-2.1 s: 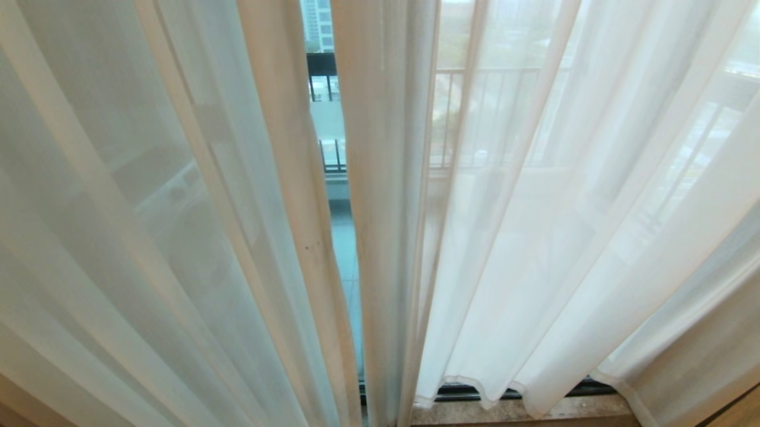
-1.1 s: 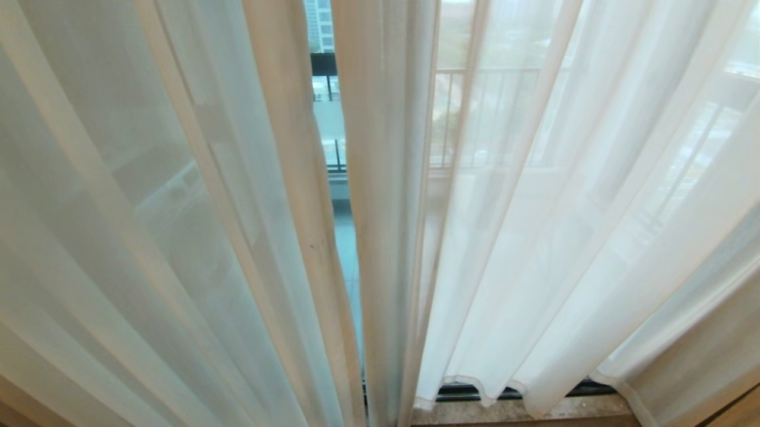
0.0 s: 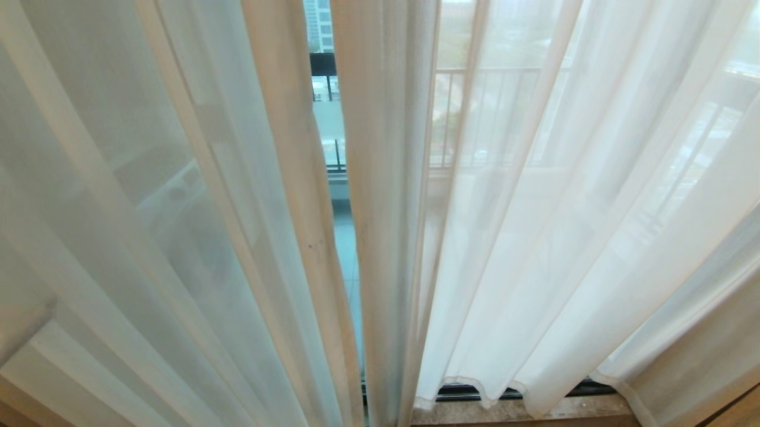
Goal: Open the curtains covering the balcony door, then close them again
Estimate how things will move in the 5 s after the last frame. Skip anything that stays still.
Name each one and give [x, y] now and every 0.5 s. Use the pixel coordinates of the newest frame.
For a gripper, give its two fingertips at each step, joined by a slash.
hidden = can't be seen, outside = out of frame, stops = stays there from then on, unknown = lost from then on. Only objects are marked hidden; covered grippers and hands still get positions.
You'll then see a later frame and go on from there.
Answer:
robot's left gripper: [34, 316]/[36, 317] [136, 168]/[138, 168] [225, 136]/[227, 136] [233, 142]/[265, 150] [217, 133]/[276, 145] [225, 113]/[296, 126] [233, 98]/[308, 113] [244, 91]/[318, 105] [238, 76]/[312, 87] [239, 76]/[313, 86] [242, 83]/[314, 93]

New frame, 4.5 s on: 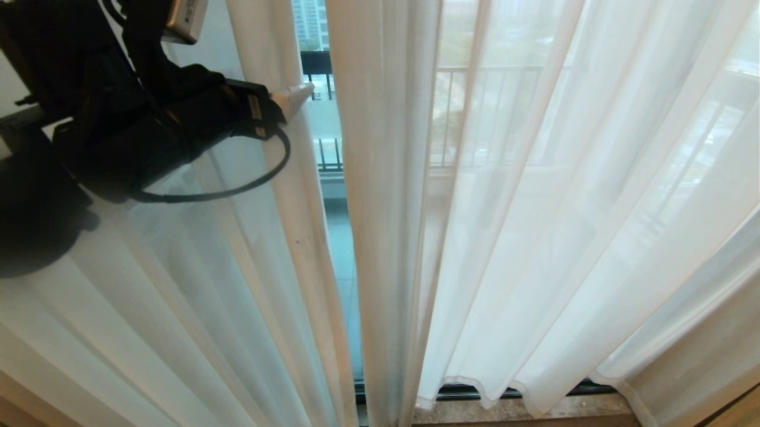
white sheer curtain: [165, 218] [165, 218] [164, 218] [161, 219] [154, 222] [145, 225] [133, 227] [121, 229] [114, 232] stops
robot's left gripper: [240, 76]/[313, 86] [242, 83]/[314, 93] [250, 88]/[298, 96] [266, 89]/[268, 89] [248, 76]/[251, 77] [194, 77]/[198, 77] [119, 68]/[123, 68] [89, 58]/[93, 58] [73, 62]/[77, 62] [66, 64]/[70, 64] [63, 66]/[67, 66]

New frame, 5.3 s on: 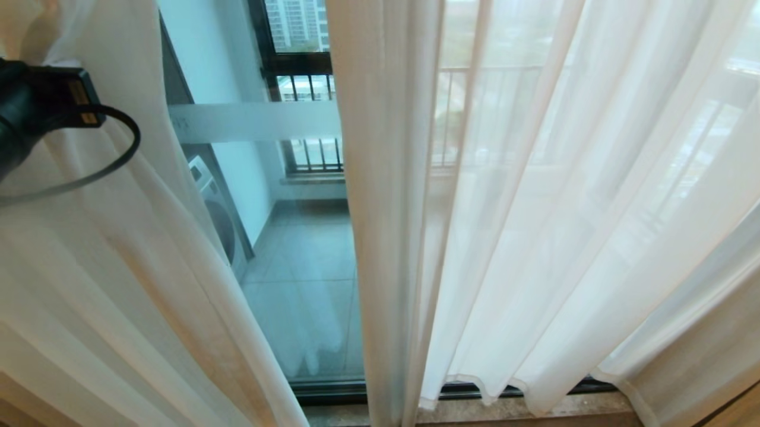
white sheer curtain: [116, 234] [121, 237] [122, 234] [128, 227] [143, 219] [165, 213] [187, 207] [197, 204] stops
robot's left gripper: [63, 67]/[67, 67] [55, 68]/[59, 68] [42, 71]/[46, 71] [33, 68]/[37, 67] [28, 65]/[32, 64] [25, 63]/[29, 62] [23, 62]/[27, 61] [24, 64]/[28, 64] [36, 54]/[40, 54] [12, 32]/[15, 31] outside/[0, 45]

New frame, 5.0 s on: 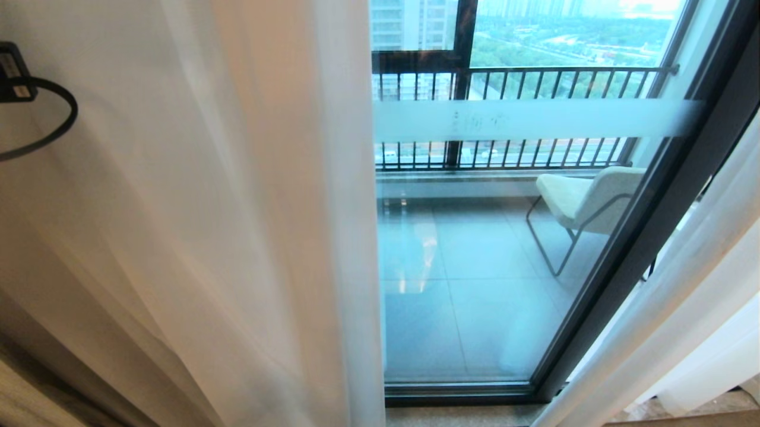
white sheer curtain: [196, 204] [184, 207] [169, 209] [135, 227] [102, 244] [87, 279] [79, 301] [71, 312] [69, 306] [75, 302] [77, 297]
robot's left gripper: outside/[0, 45] outside stops

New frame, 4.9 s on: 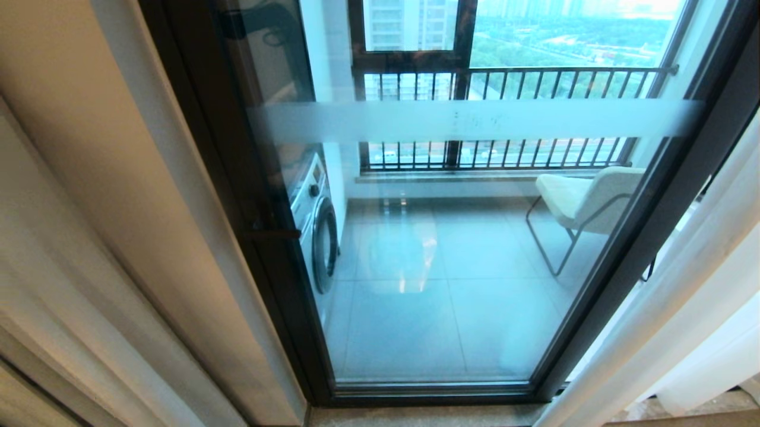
robot's left gripper: outside outside outside outside outside outside outside outside [3, 342]/[6, 341] outside outside

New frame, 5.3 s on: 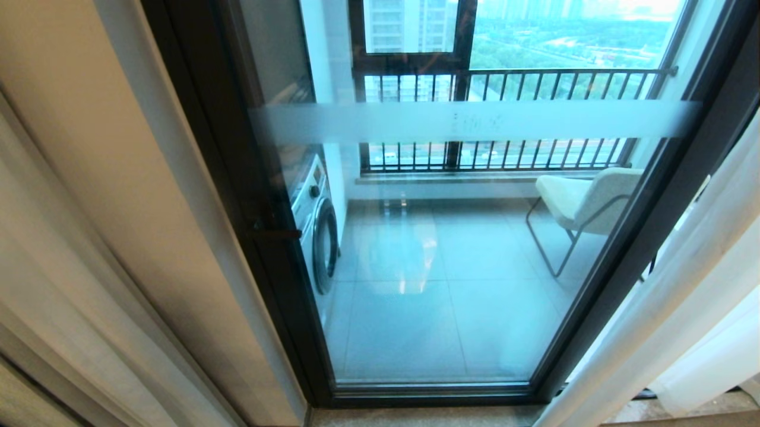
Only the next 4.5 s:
white sheer curtain: [74, 297] [74, 297] [74, 297] [74, 297] [72, 300] [66, 313] [60, 328] [56, 341] stops

